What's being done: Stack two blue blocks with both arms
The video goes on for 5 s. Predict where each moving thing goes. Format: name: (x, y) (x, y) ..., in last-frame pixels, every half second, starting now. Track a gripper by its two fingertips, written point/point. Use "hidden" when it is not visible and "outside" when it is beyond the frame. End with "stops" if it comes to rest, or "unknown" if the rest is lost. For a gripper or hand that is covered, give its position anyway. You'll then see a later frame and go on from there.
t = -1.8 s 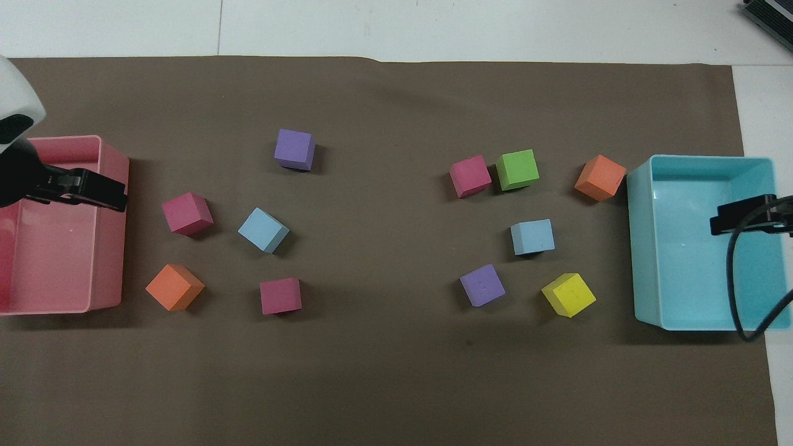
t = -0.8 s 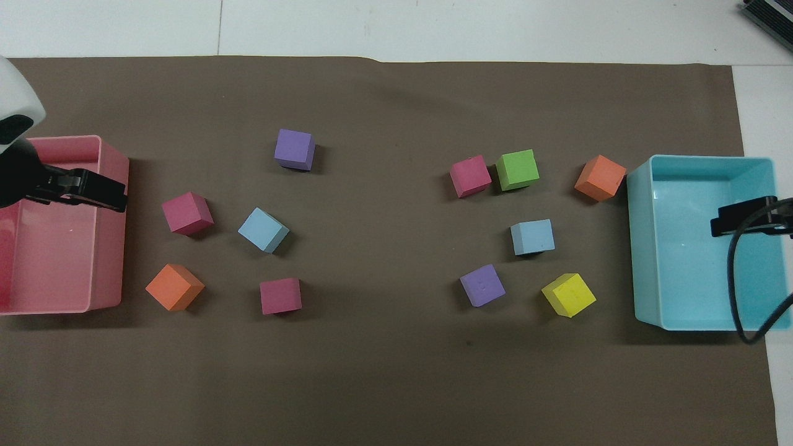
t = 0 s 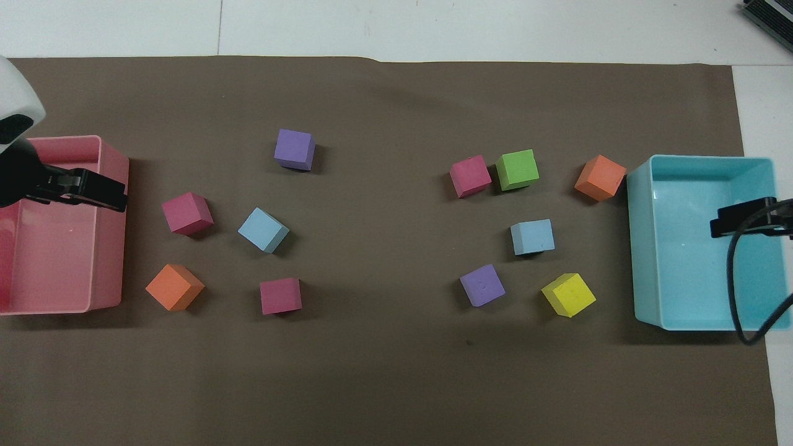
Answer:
robot's right gripper: (790, 231)/(717, 229) (789, 231)/(716, 229) (787, 232)/(715, 230) (762, 223)/(691, 224) (658, 207)/(599, 209) (600, 217)/(551, 219) (566, 218)/(521, 221) (545, 221)/(503, 224) (545, 229)/(504, 232) (541, 231)/(507, 233) (534, 231)/(507, 230)

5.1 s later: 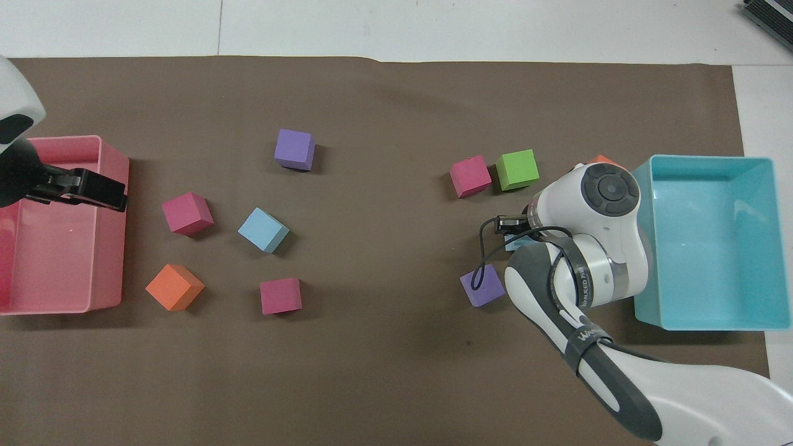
robot's right gripper: (533, 229)/(505, 229) (527, 216)/(497, 217) (481, 208)/(450, 210) (423, 221)/(393, 223) (395, 227)/(365, 229) (375, 240)/(346, 242) (377, 246)/(349, 246) (379, 247)/(351, 247) (383, 244)/(353, 244) (393, 235)/(349, 233) (397, 219)/(349, 214)

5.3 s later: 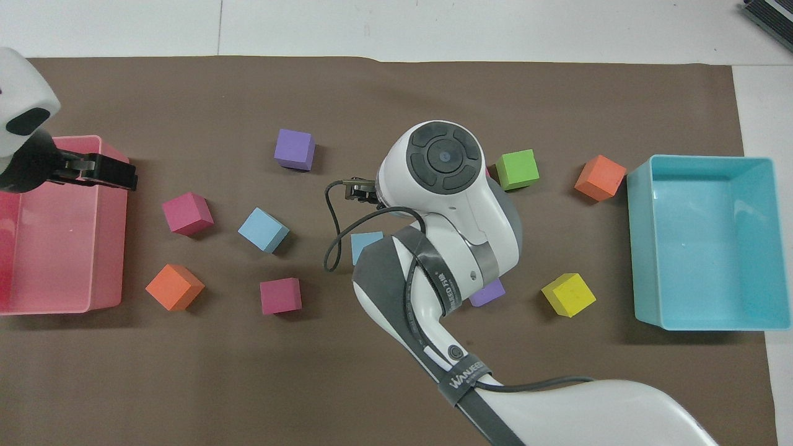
robot's left gripper: (126, 181)/(58, 175) (165, 182)/(104, 176) (204, 180)/(150, 174) (247, 193)/(198, 184) (268, 207)/(223, 195) (270, 221)/(228, 205) (275, 227)/(234, 210) (275, 227)/(235, 210) (275, 220)/(234, 203) (275, 228)/(235, 209) (278, 236)/(239, 216)
robot's right gripper: (414, 201)/(365, 195) (417, 209)/(370, 213) (429, 215)/(404, 220) (415, 226)/(414, 226) (412, 233)/(412, 233) (405, 241)/(404, 241) stops

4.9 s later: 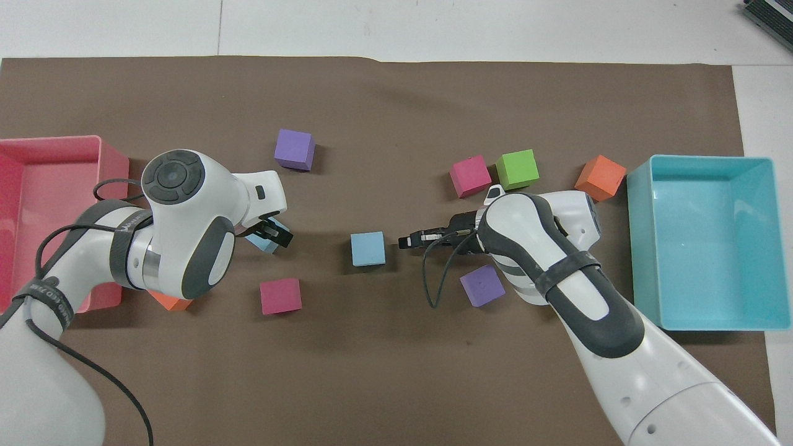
light blue block: (264, 230) (264, 230) (270, 229) (280, 208) (335, 230) (359, 243) (365, 248) stops
robot's left gripper: (277, 234)/(239, 214) (281, 238)/(243, 218) (280, 234)/(254, 221) (288, 204)/(259, 193) (362, 227)/(331, 226) (378, 237)/(347, 238) (380, 244)/(349, 245) stops

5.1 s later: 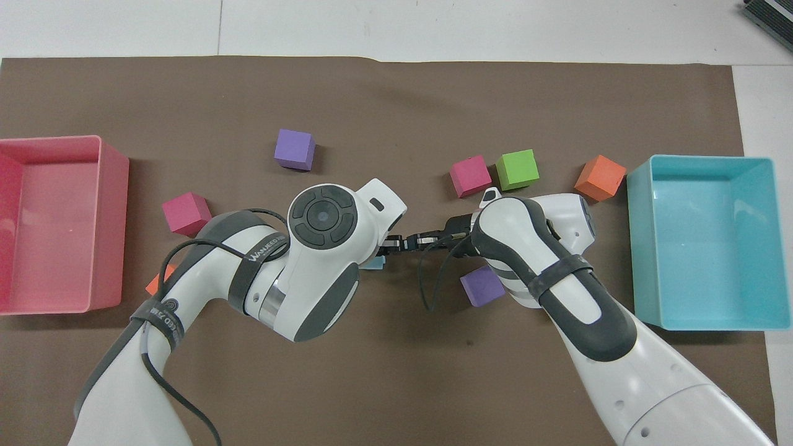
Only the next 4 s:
robot's left gripper: (381, 247)/(343, 248) (382, 247)/(344, 248) (388, 243)/(343, 245) (349, 226)/(296, 227) (217, 229)/(161, 221) (57, 191)/outside (54, 174)/outside (60, 210)/outside (60, 212)/outside
robot's right gripper: (398, 246)/(397, 246) (399, 244)/(399, 244) (414, 233)/(412, 233) (458, 216)/(436, 223) (519, 191)/(484, 216) (579, 168)/(541, 197) (660, 160)/(613, 184) (714, 177)/(656, 185) (774, 211)/(708, 216)

